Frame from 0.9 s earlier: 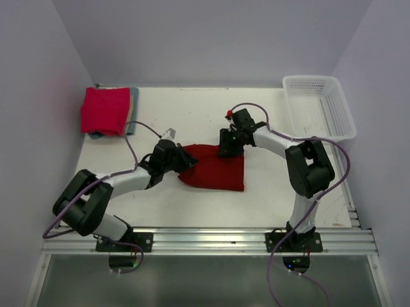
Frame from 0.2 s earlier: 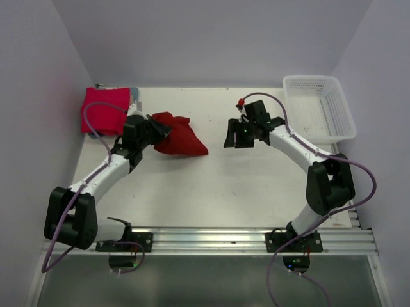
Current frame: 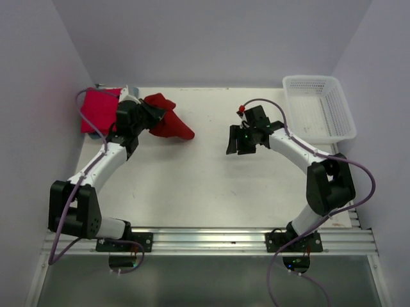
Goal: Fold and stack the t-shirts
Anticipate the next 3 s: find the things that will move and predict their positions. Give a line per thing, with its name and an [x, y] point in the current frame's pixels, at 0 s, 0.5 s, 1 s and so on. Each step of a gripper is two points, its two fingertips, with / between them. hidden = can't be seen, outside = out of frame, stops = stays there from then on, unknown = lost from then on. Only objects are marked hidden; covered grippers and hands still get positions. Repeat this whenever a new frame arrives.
dark red t-shirt: [167, 118] [132, 76] [102, 53] [102, 87] [103, 111] [101, 116] [99, 120]
robot's left gripper: [162, 112]/[163, 111] [127, 68]/[128, 67] [97, 43]/[97, 42] [94, 101]/[95, 100] [91, 121]/[99, 102] [83, 97]/[92, 80] [77, 85]/[90, 69]
robot's right gripper: [227, 153]/[238, 153] [231, 162]/[241, 162] [234, 164]/[244, 164] stops

